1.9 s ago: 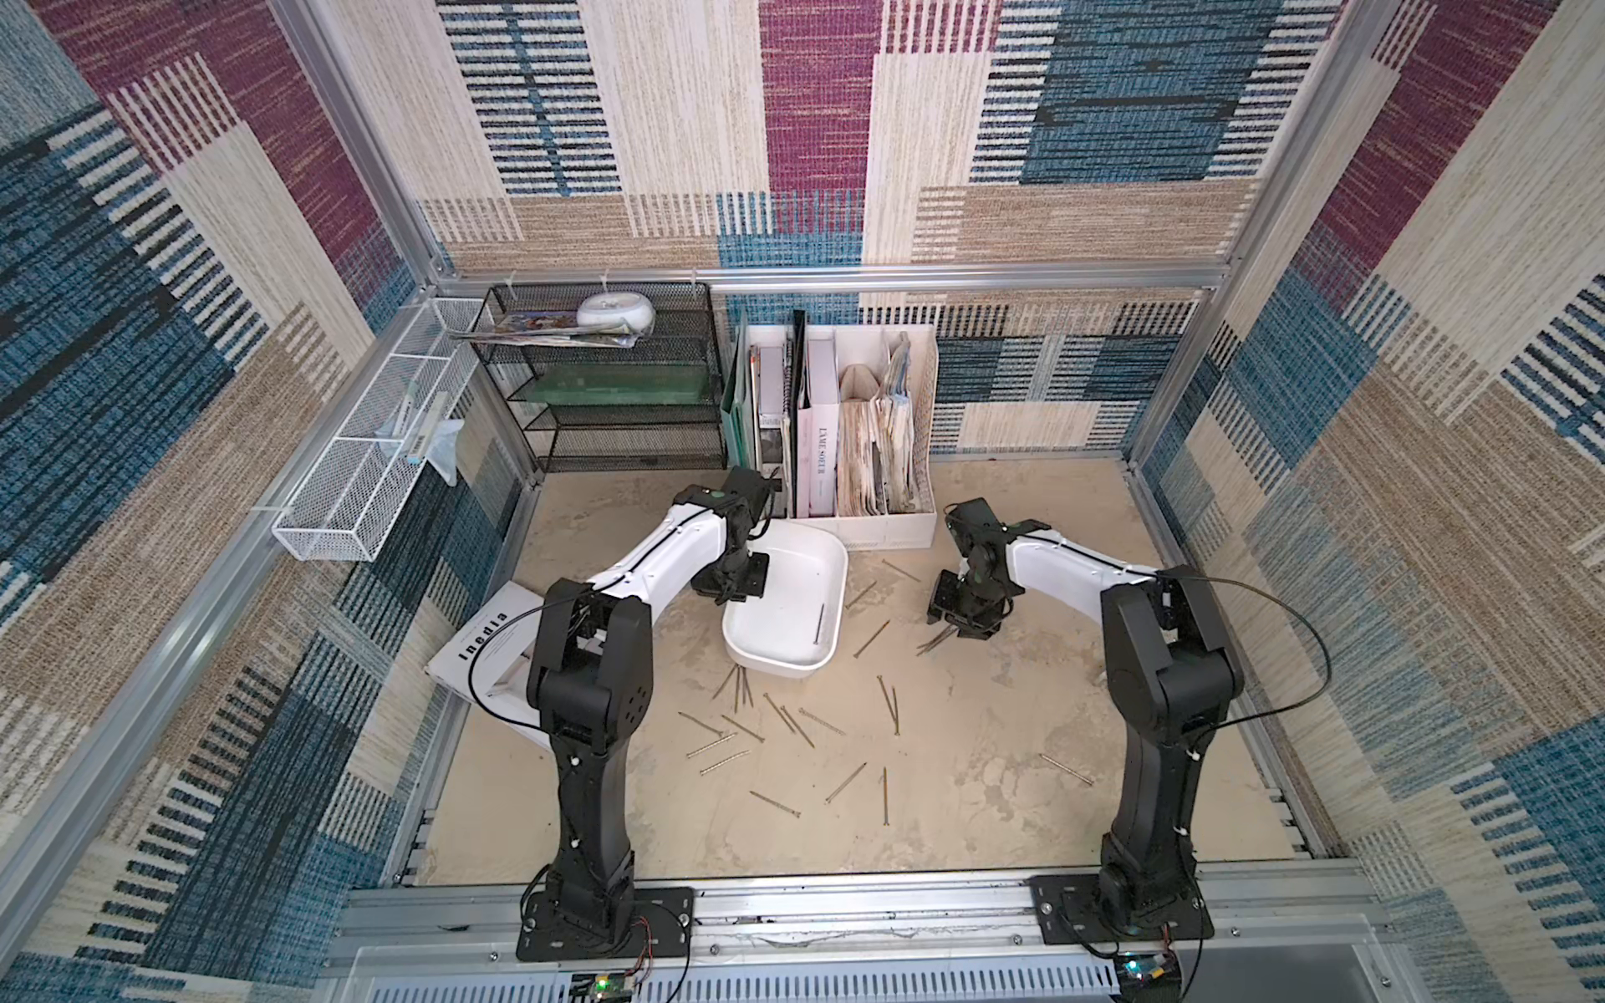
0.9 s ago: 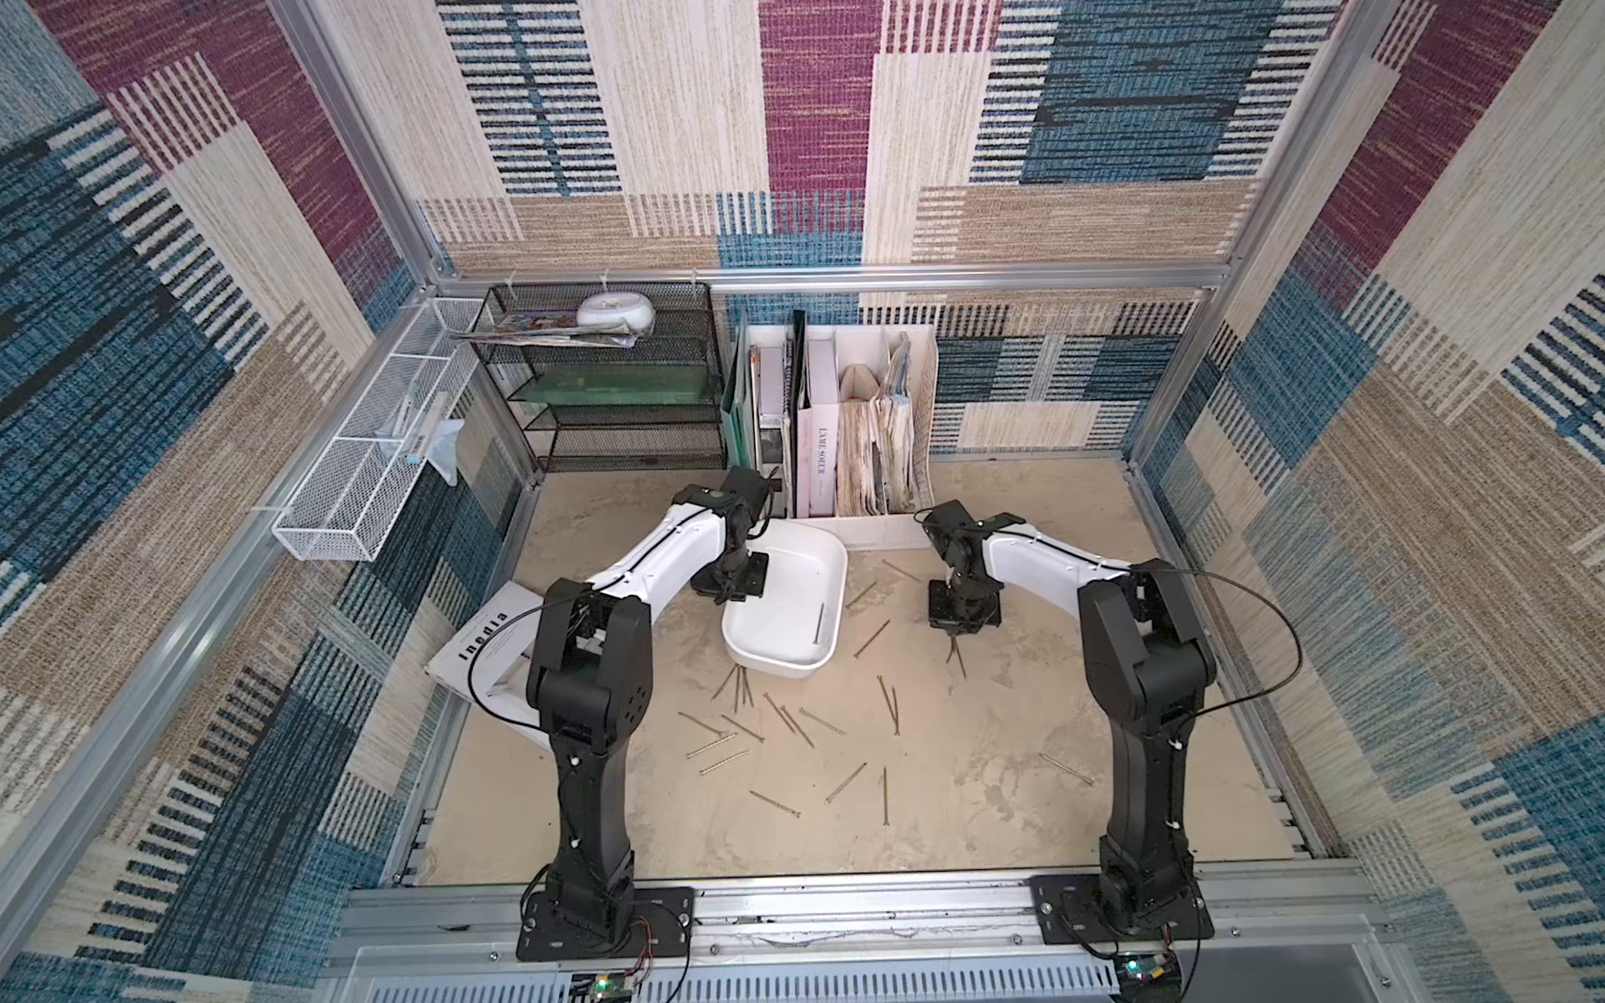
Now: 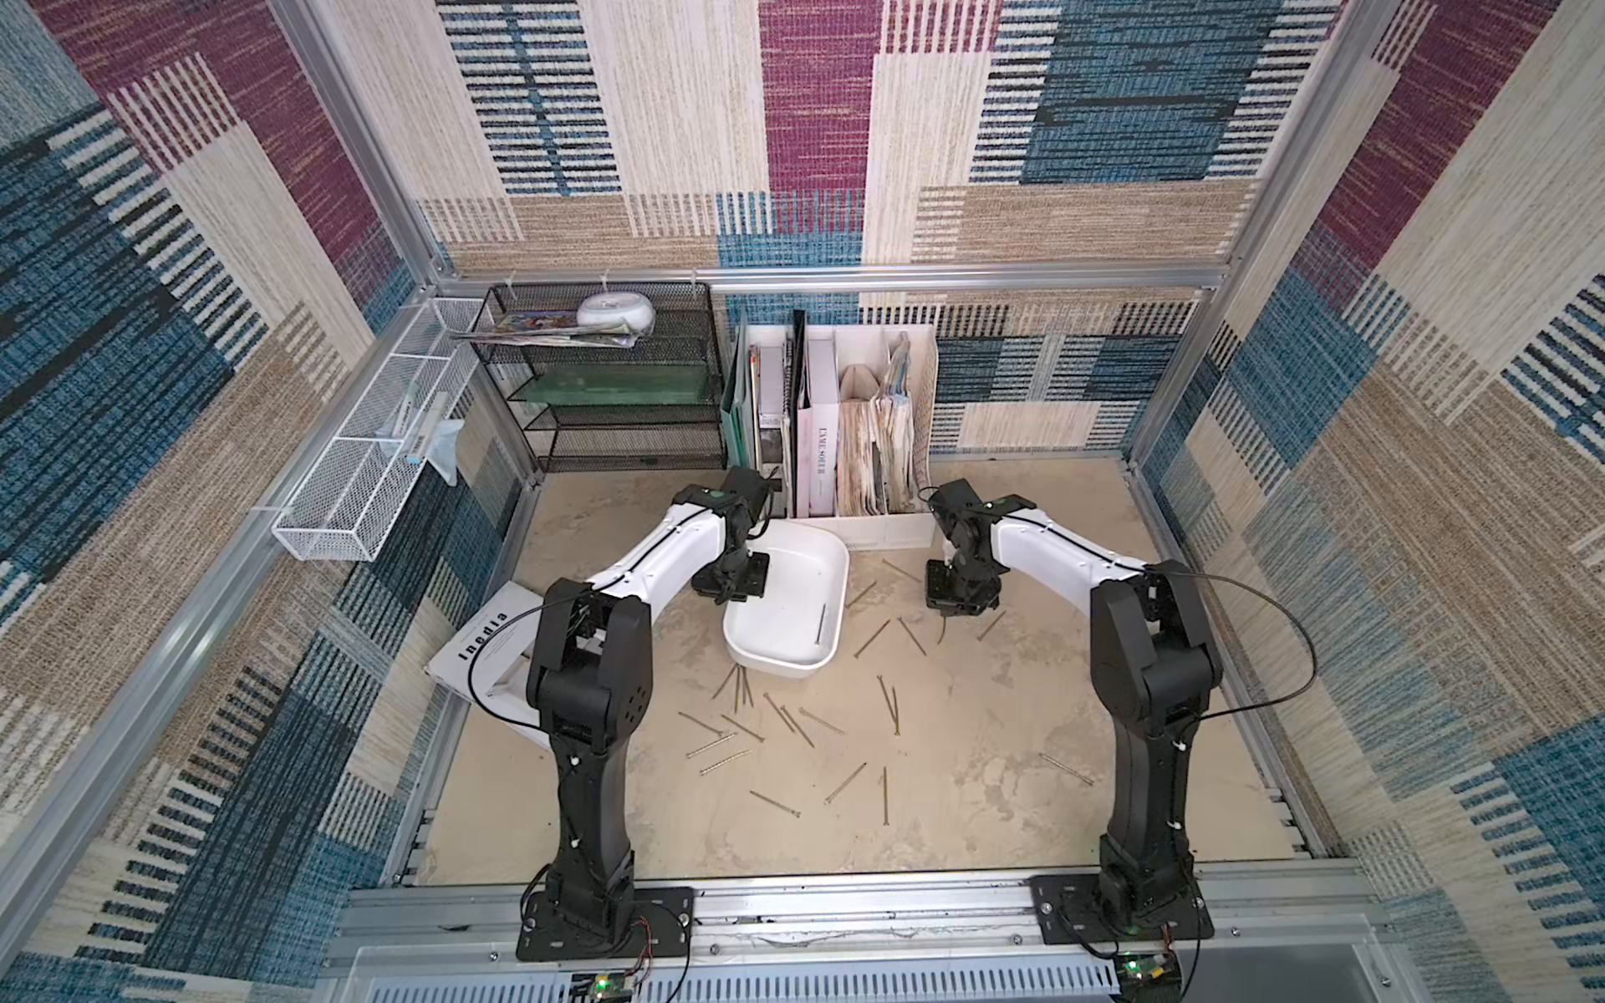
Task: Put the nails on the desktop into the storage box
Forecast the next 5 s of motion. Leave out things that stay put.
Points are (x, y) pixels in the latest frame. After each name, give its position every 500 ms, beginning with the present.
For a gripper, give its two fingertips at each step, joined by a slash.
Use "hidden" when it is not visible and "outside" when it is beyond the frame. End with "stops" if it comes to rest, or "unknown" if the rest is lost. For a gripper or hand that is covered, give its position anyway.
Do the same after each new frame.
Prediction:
thin metal nail: (943, 627) (818, 584) (782, 624) (805, 632) stops
thin metal nail: (991, 624) (991, 624) (991, 624) (991, 624) (991, 624) (993, 629) (880, 584) (780, 619) (805, 629) stops
right gripper: (938, 612)/(948, 614) (815, 562)/(823, 567) (777, 599)/(785, 604) (953, 604)/(980, 617) (978, 614)/(1006, 624) (988, 614)/(998, 617) (878, 562)/(885, 567) (777, 602)/(785, 607) (868, 592)/(885, 602) (946, 661)/(970, 677) (1025, 731)/(1054, 752)

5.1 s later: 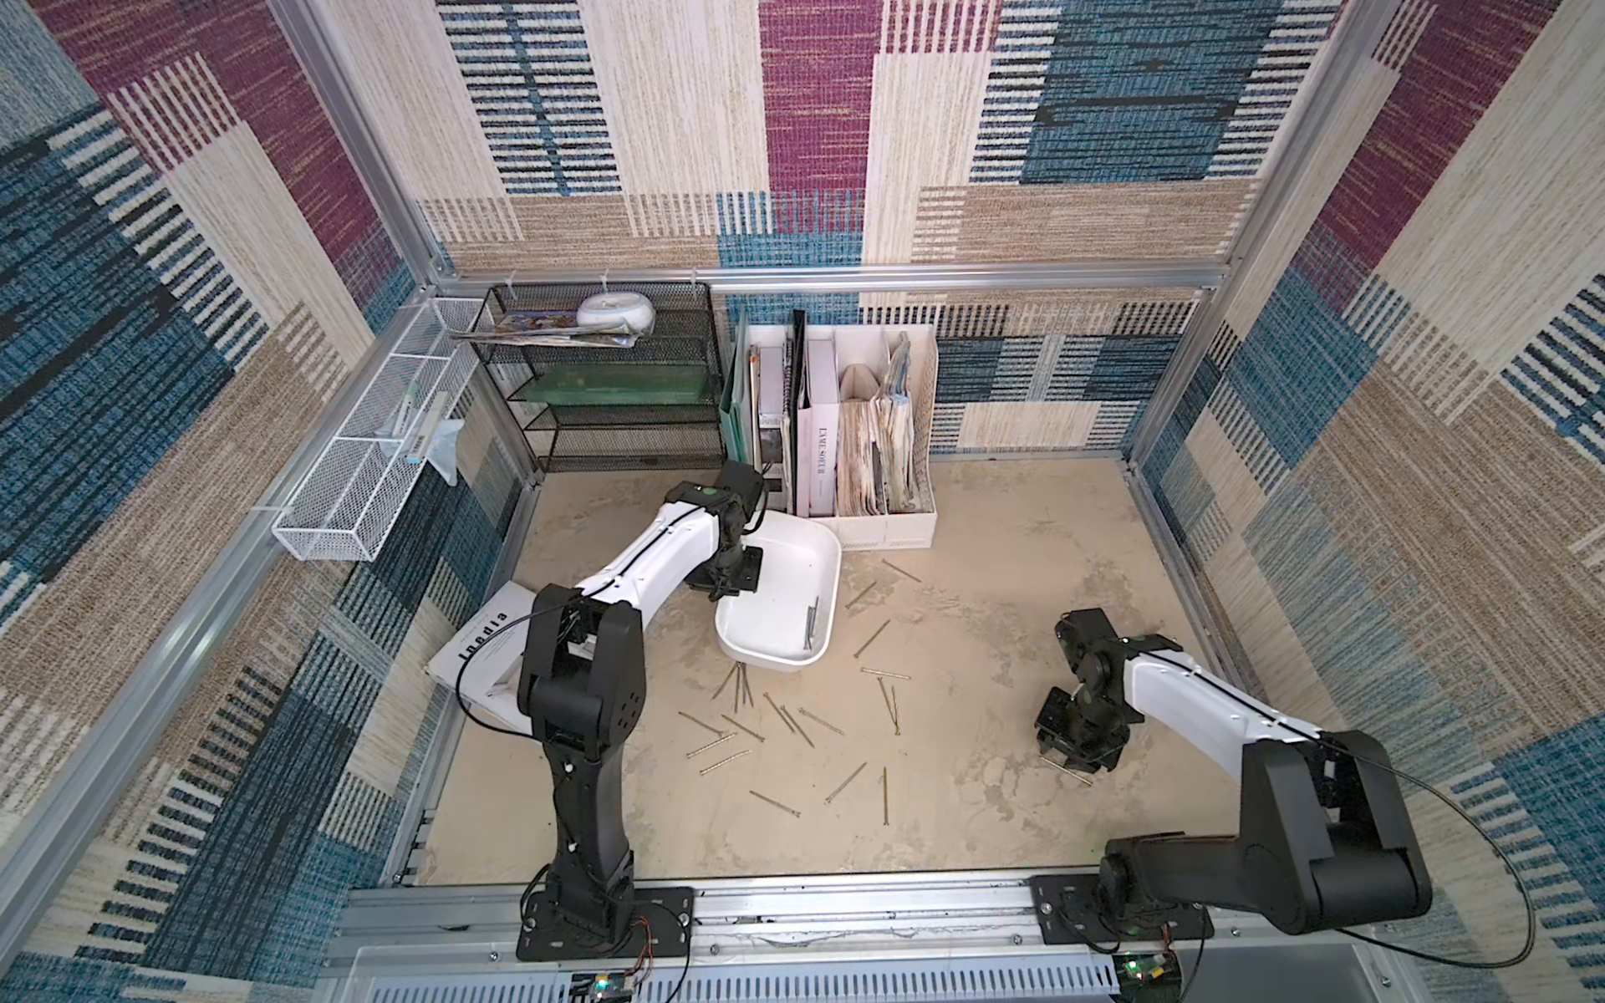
thin metal nail: (1071, 770) (1071, 770) (1071, 770) (1069, 770) (1060, 762) (1045, 725) (1029, 687) (1018, 662) stops
right gripper: (1041, 745)/(1071, 767) (1037, 746)/(1066, 767) (1034, 747)/(1062, 767) (1035, 750)/(1060, 768) (1048, 755)/(1063, 762) (1033, 716)/(1048, 725) (1019, 677)/(1034, 687) (1009, 656)/(1023, 661) stops

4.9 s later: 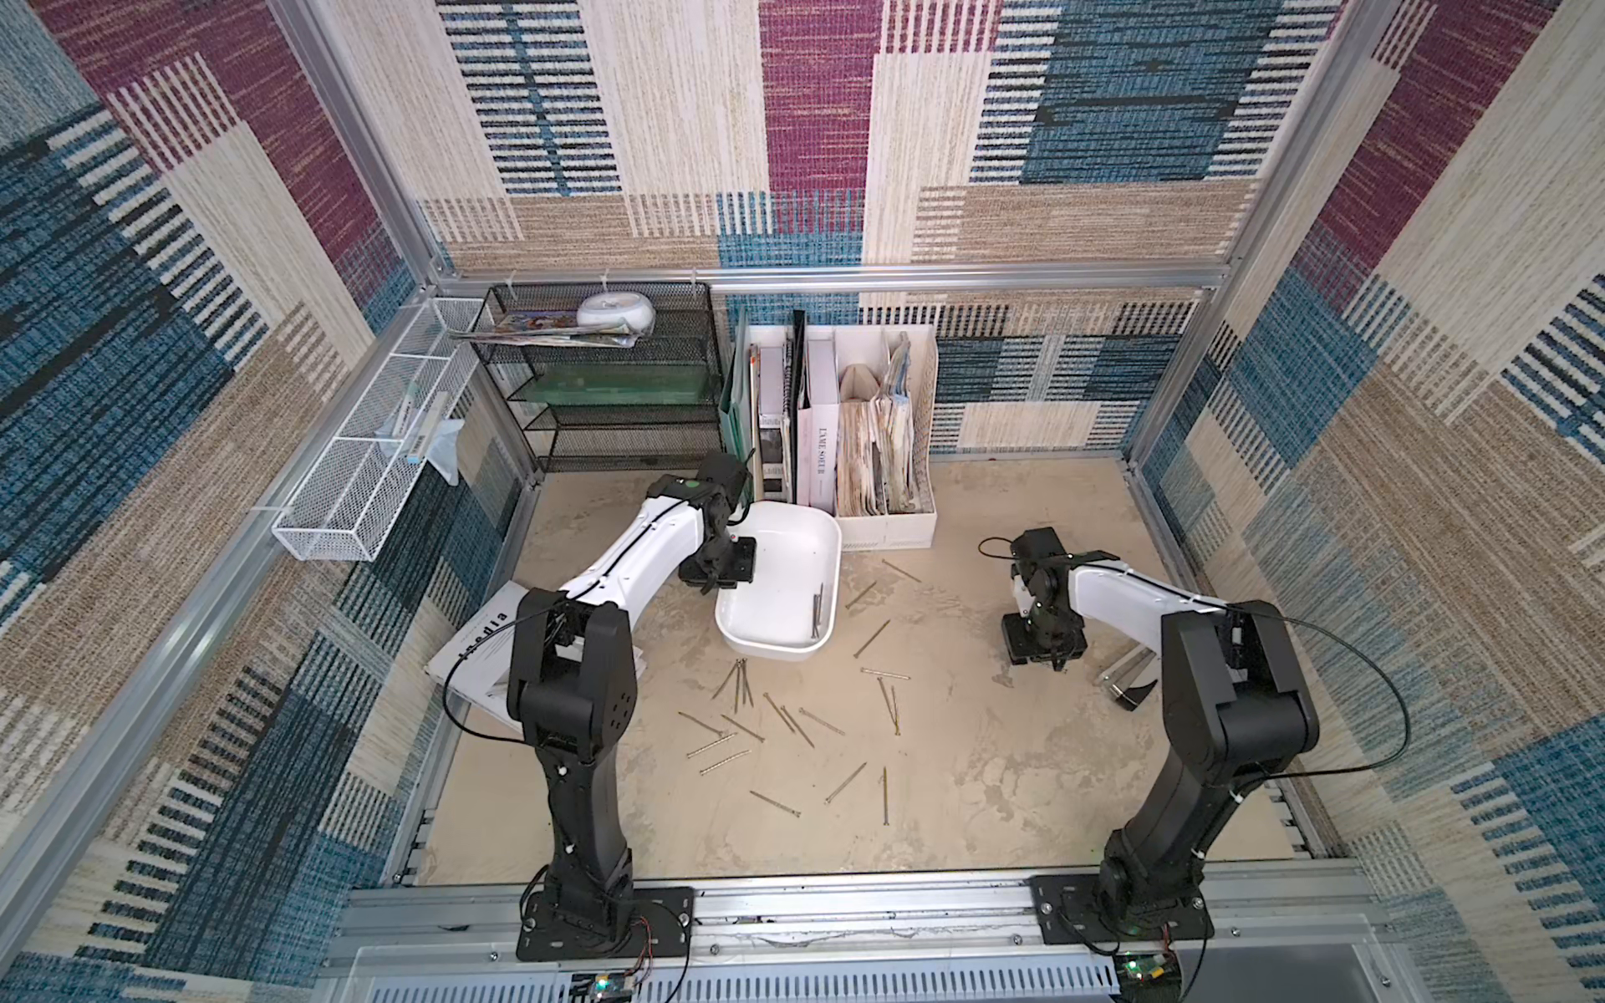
thin metal nail: (815, 612) (815, 612) (815, 612) (815, 612) (810, 611) (797, 607) (787, 605) (787, 606) (787, 613) (787, 629) (788, 629)
thin metal nail: (812, 614) (812, 614) (812, 614) (812, 614) (808, 614) (795, 611) (785, 610) (785, 611) (785, 618) (785, 632) (785, 632)
thin metal nail: (1018, 667) (1016, 672) (1014, 681) (953, 661) (855, 597) (852, 597) (850, 597) hidden hidden hidden hidden
right gripper: (1011, 662)/(1023, 664) (1011, 662)/(1023, 664) (1007, 659)/(1017, 661) (948, 643)/(957, 646) (845, 586)/(853, 592) (833, 584)/(842, 590) (828, 592)/(839, 600) (856, 642)/(871, 653) (871, 671)/(887, 682) stops

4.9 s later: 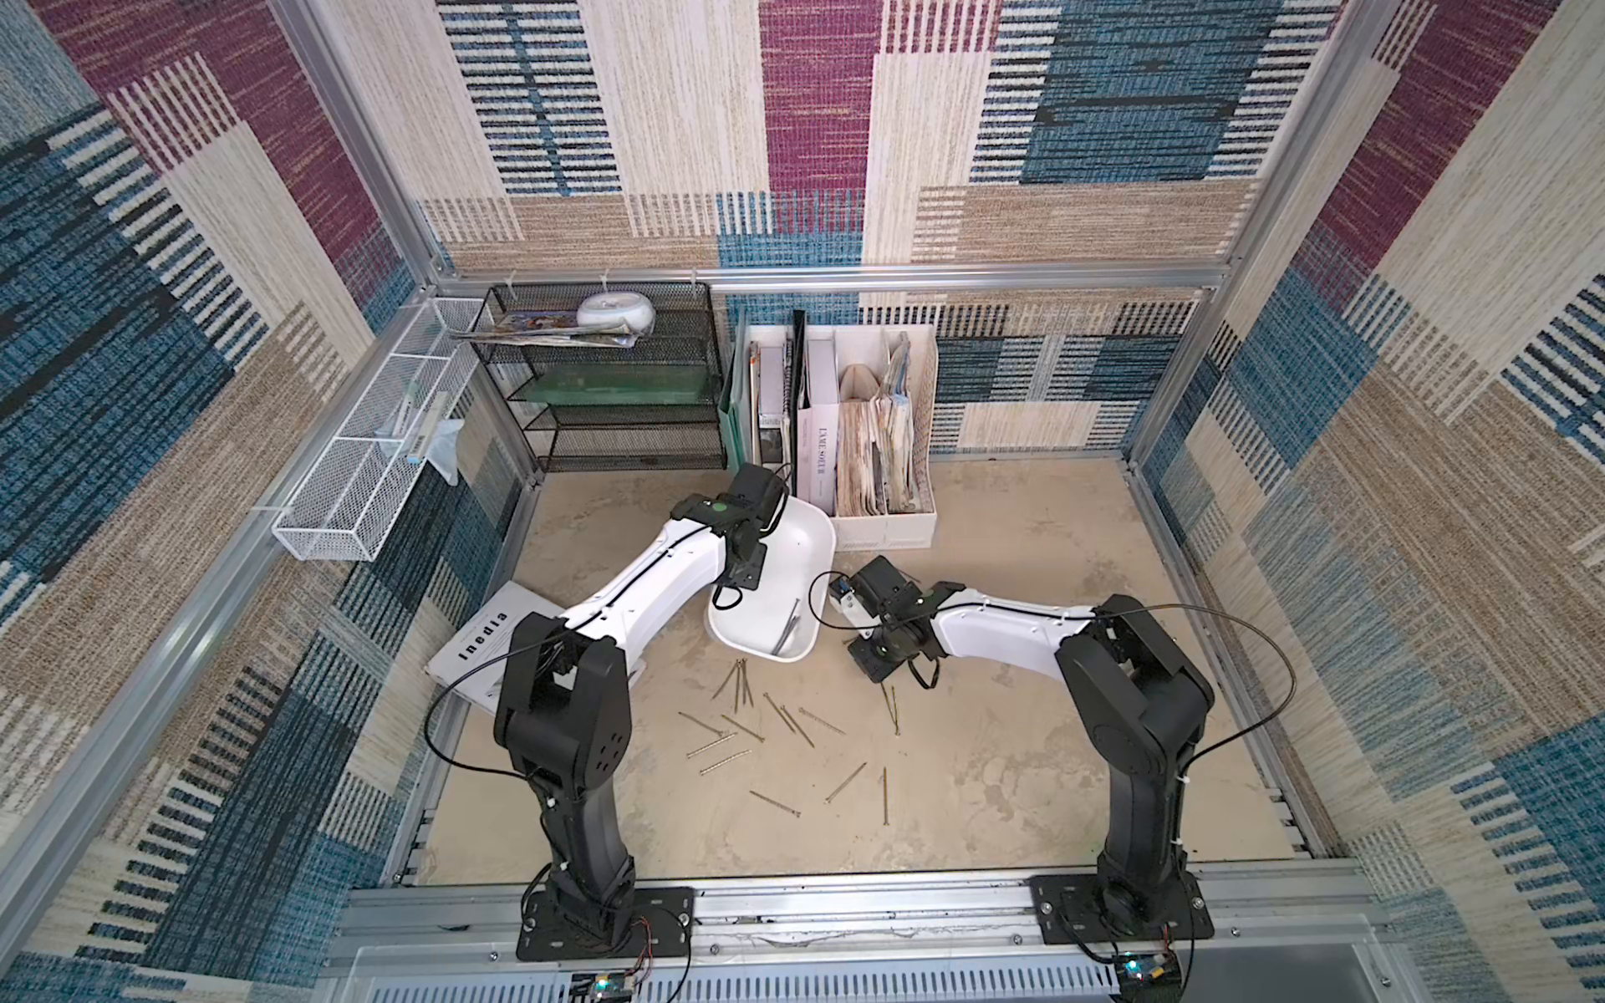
right gripper: (865, 670)/(878, 680) (885, 664)/(895, 672) (808, 621)/(817, 627) (767, 606)/(775, 611) (765, 588)/(773, 593) (775, 571)/(783, 576) (776, 580)/(785, 585) (818, 584)/(830, 590) (876, 647)/(892, 653) (886, 697)/(901, 700) (889, 703)/(901, 706)

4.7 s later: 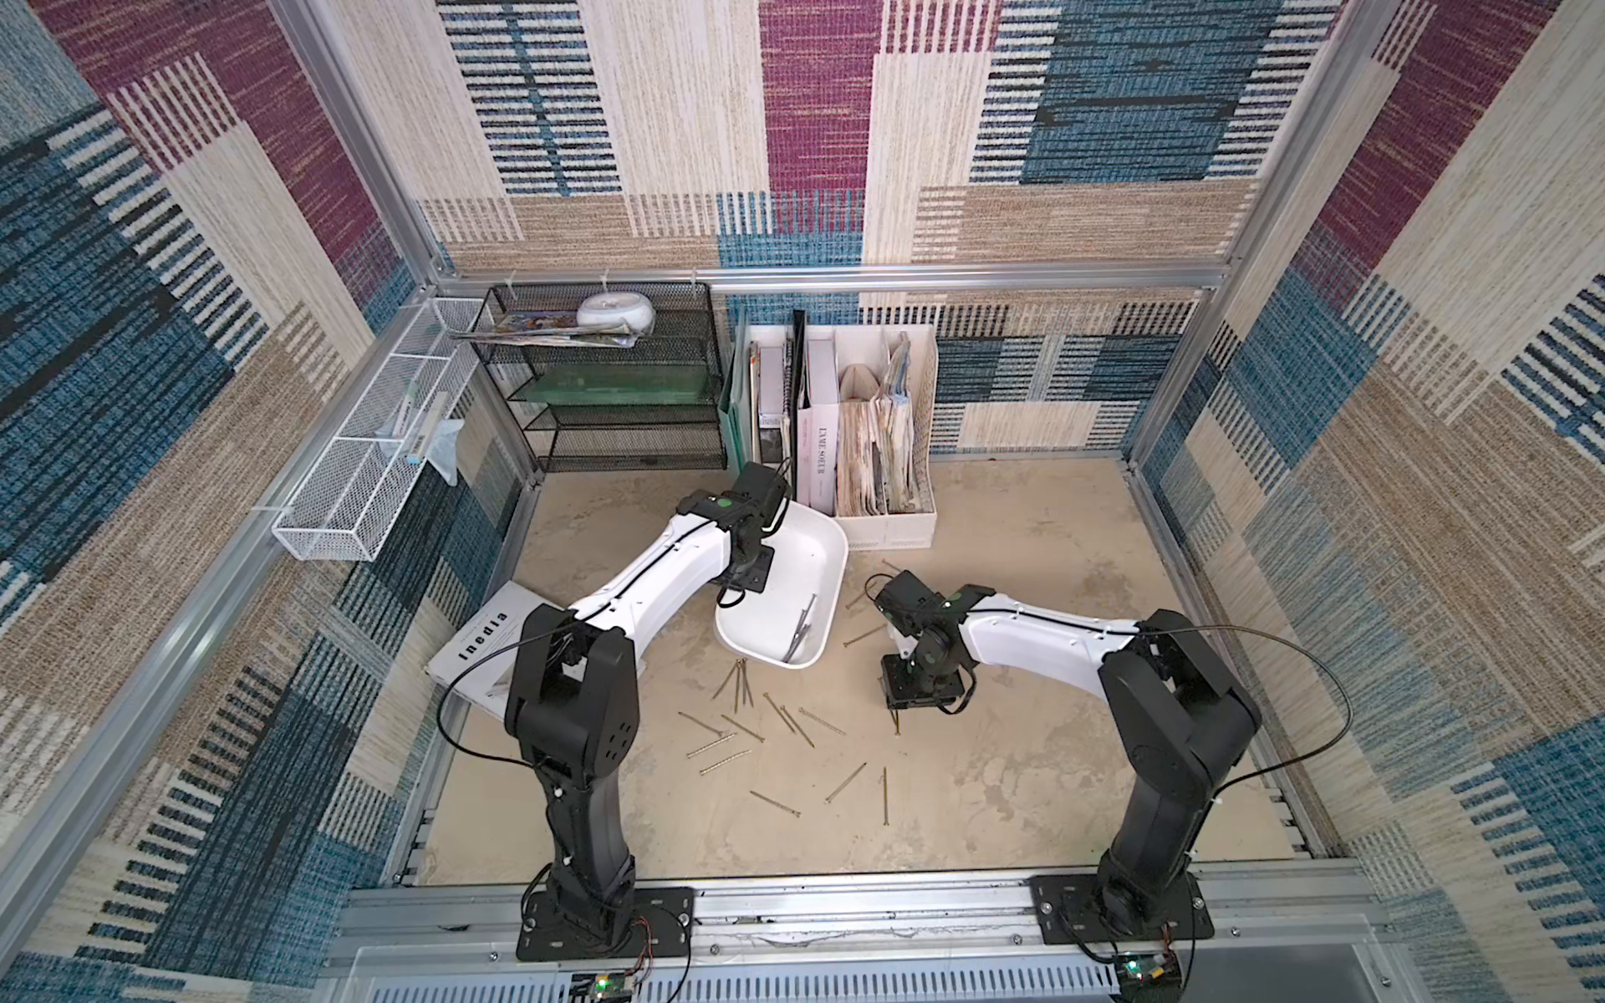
thin metal nail: (802, 624) (802, 624) (802, 625) (802, 626) (802, 627) (800, 637) (795, 639) (790, 639) (787, 633) (809, 641) (815, 658)
thin metal nail: (895, 710) (898, 712) (869, 683) (841, 654) (812, 624) (795, 637) (793, 647) (787, 647) (785, 638) (807, 648) (812, 663)
thin metal nail: (888, 700) (888, 700) (888, 700) (888, 700) (888, 700) (888, 700) (888, 700) (888, 700) (890, 693) (882, 663) (811, 651)
left gripper: (727, 582)/(740, 584) (727, 582)/(740, 584) (727, 583)/(740, 585) (727, 583)/(740, 586) (727, 584)/(740, 587) (727, 592)/(740, 594) (725, 594)/(737, 597) (712, 607)/(725, 609) (700, 612)/(712, 614) (721, 616)/(734, 616) (728, 624)/(740, 624)
right gripper: (888, 705)/(903, 707) (890, 702)/(900, 705) (866, 670)/(875, 675) (842, 639)/(850, 644) (818, 607)/(825, 614) (775, 604)/(787, 614) (870, 672)/(885, 680) (870, 695)/(888, 695) (876, 690)/(888, 688) (873, 652)/(882, 653) (806, 625)/(815, 632)

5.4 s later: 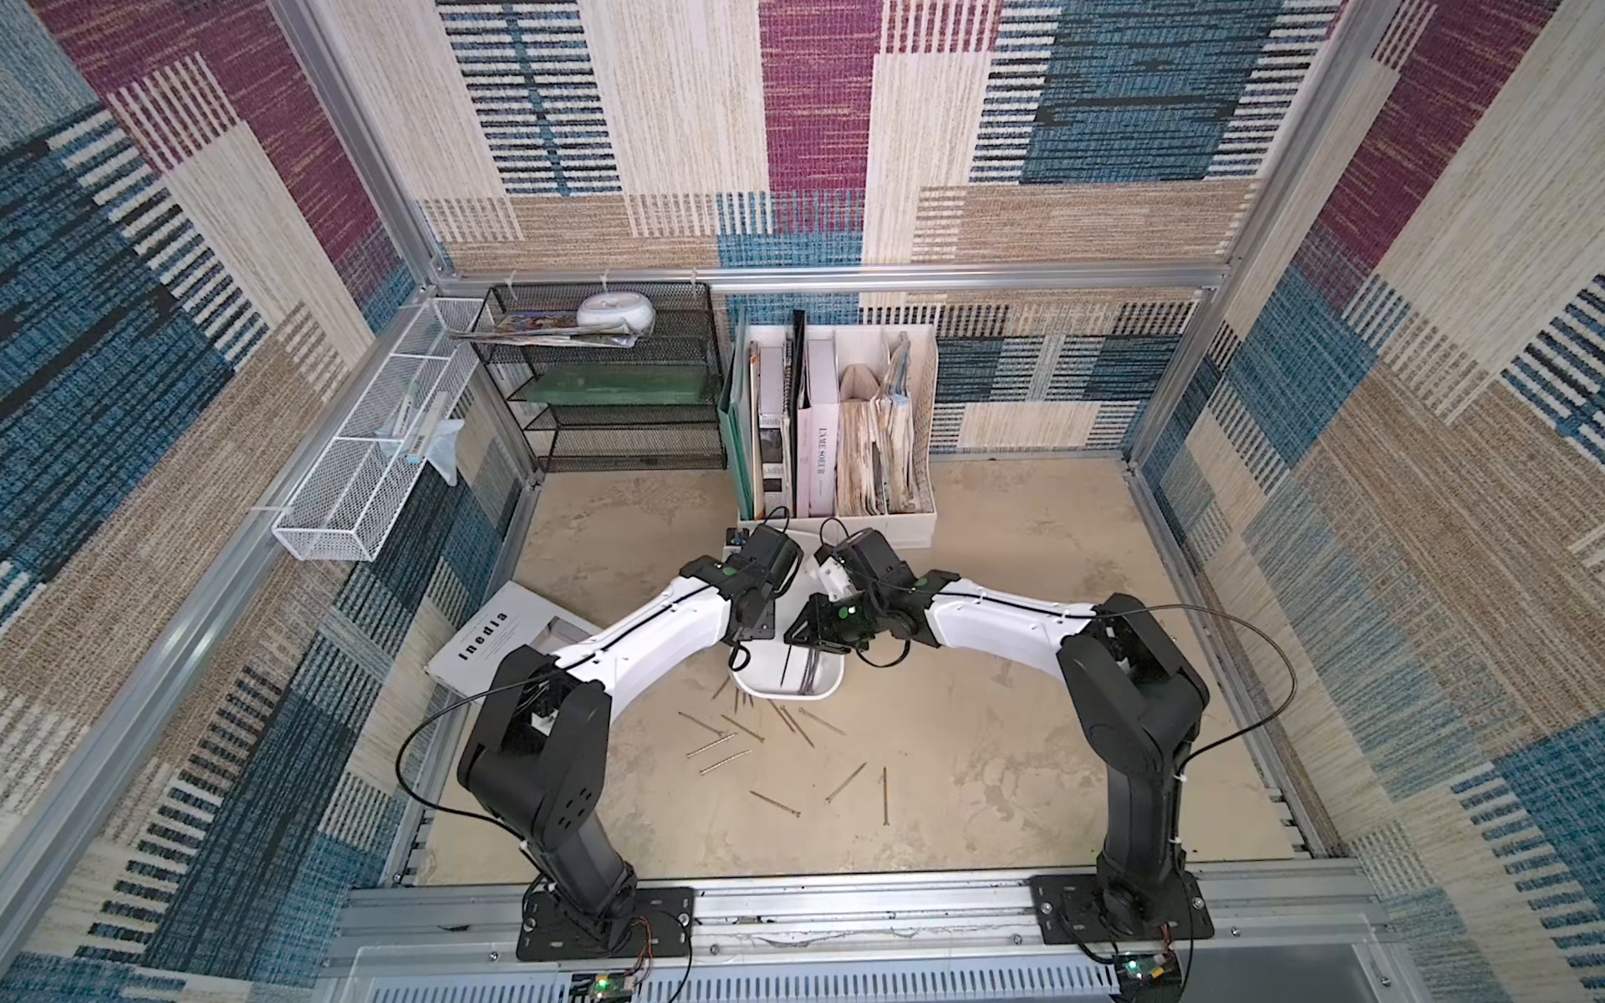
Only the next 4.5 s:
thin metal nail: (885, 795) (885, 795) (894, 792) (903, 789) (881, 725) (813, 663) stops
right gripper: (782, 637)/(793, 644) (840, 649)/(855, 659) (860, 701)/(875, 708) (881, 752)/(896, 756) (871, 720)/(883, 721) (804, 646)/(815, 650) (795, 671)/(809, 679) (833, 738)/(849, 746) (836, 772)/(858, 776) (839, 787)/(853, 787)

